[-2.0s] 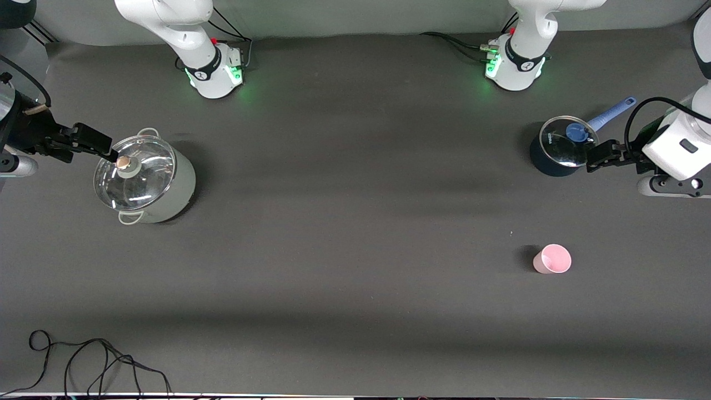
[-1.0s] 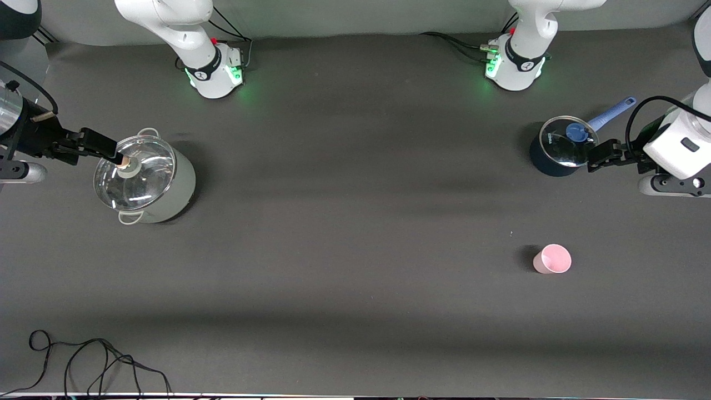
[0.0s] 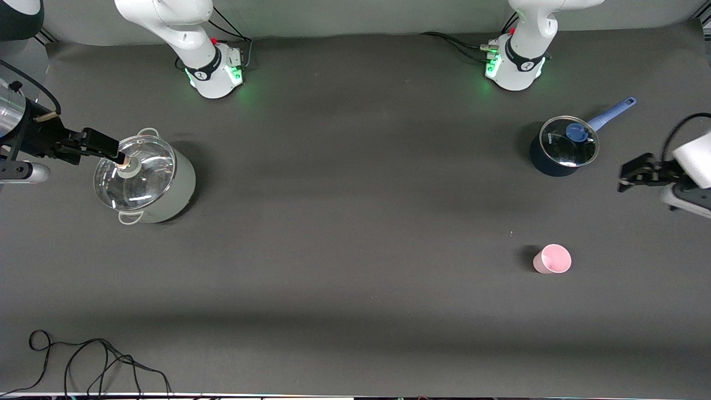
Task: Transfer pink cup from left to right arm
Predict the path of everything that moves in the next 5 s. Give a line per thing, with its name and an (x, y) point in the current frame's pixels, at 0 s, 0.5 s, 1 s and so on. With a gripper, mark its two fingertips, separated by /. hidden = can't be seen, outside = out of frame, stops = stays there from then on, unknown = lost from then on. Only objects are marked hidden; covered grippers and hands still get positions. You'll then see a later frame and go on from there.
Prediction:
pink cup: (552, 259) (552, 259) (552, 259) (552, 259) (552, 259) (552, 259) (552, 259) (552, 259) (551, 259) (550, 260) (505, 264)
robot's left gripper: (621, 189)/(668, 206) (643, 206)/(680, 238) (637, 227)/(661, 261) (604, 237)/(621, 269) (581, 230)/(593, 259) (560, 233)/(574, 261) (554, 238)/(570, 266) (543, 245)/(559, 273) (535, 251)/(551, 278) (531, 258)/(543, 277) (487, 264)/(500, 284)

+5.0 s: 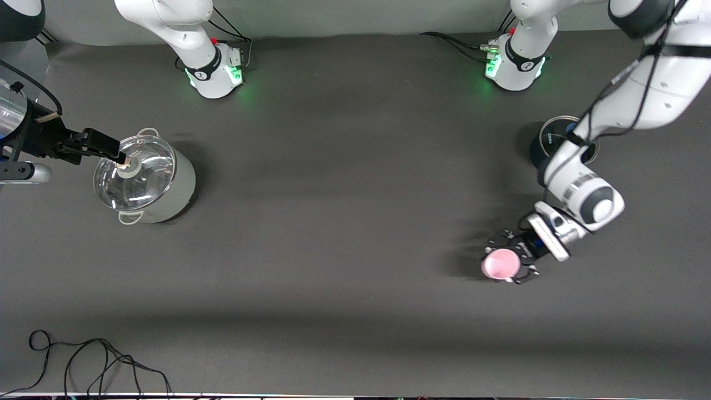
pink cup: (501, 264) (428, 223) (397, 197) (365, 171) (347, 156) (350, 157) (350, 158) (350, 158) (313, 166) (255, 178) (198, 190)
robot's left gripper: (481, 263)/(494, 283) (409, 221)/(423, 242) (354, 172)/(367, 195) (332, 154)/(346, 178) (332, 155)/(346, 179) (335, 158)/(349, 182) (335, 159)/(350, 182) (335, 158)/(349, 182) (336, 156)/(356, 186) (342, 161)/(366, 195) (365, 184)/(392, 213)
robot's right gripper: (82, 160)/(123, 160) (81, 159)/(120, 162) (120, 144)/(144, 166) (169, 137)/(180, 173) (249, 123)/(262, 162) (323, 119)/(341, 155) (338, 126)/(355, 156) (346, 143)/(348, 148) (342, 149)/(342, 150) (298, 165)/(300, 167) (189, 186)/(191, 186)

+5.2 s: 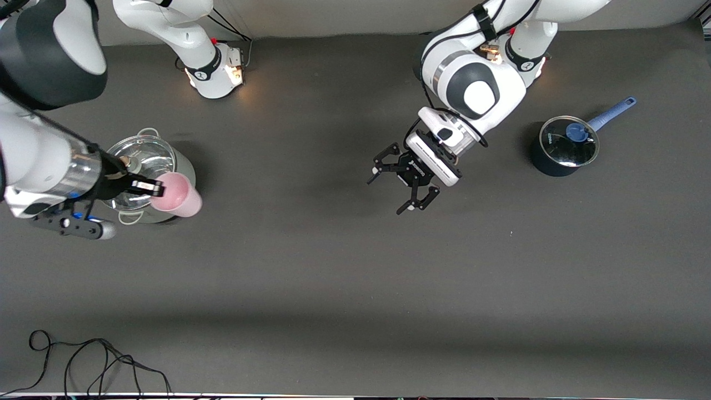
pink cup: (177, 194) (176, 218) (181, 236) (197, 240) (200, 245) stops
robot's left gripper: (369, 185)/(396, 213) (370, 184)/(397, 211) (378, 196)/(407, 219) (411, 231)/(436, 241) (422, 243)/(436, 246) (440, 206)/(460, 212) (536, 177)/(570, 180) (581, 152)/(622, 153) (585, 150)/(628, 151) (586, 164)/(630, 166) (595, 178)/(641, 179)
robot's right gripper: (160, 191)/(162, 191) (135, 224)/(137, 224) (170, 235)/(171, 235) (185, 238)/(187, 238) (189, 242)/(191, 242) (161, 235)/(184, 236) (97, 180)/(132, 181) (67, 154)/(106, 155) stops

